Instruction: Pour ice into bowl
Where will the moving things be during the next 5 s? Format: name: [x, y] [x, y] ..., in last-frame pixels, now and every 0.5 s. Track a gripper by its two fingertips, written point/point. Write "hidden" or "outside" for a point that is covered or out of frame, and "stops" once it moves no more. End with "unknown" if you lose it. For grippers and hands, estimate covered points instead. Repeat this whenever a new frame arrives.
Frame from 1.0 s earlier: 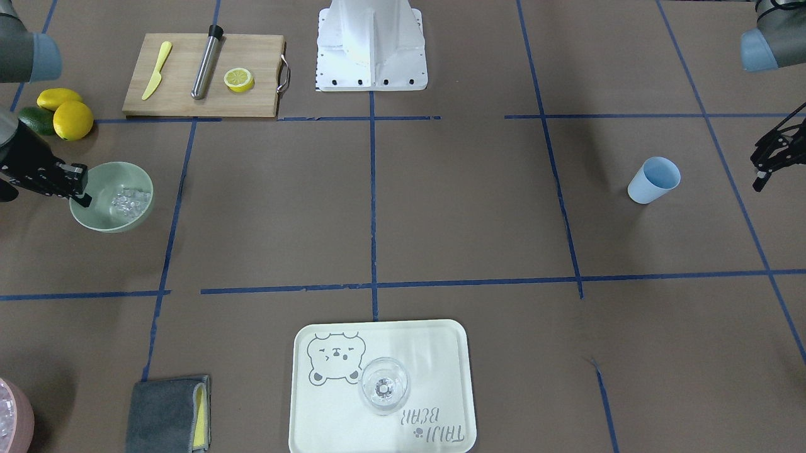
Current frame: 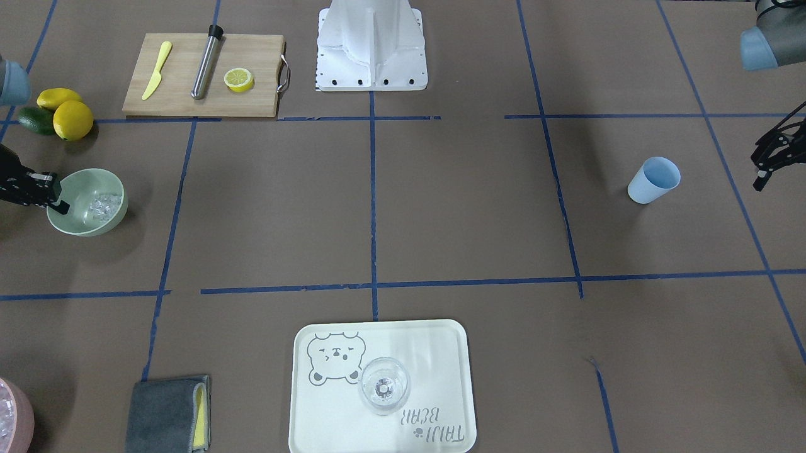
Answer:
robot's left gripper: outside/[759, 190] outside/[759, 190] outside/[760, 190] outside/[761, 189] outside/[763, 184] outside outside outside outside outside outside
robot's right gripper: [67, 211]/[65, 211] [72, 210]/[70, 211] [82, 208]/[76, 209] [86, 195]/[53, 203] [29, 189]/outside outside outside outside outside outside outside

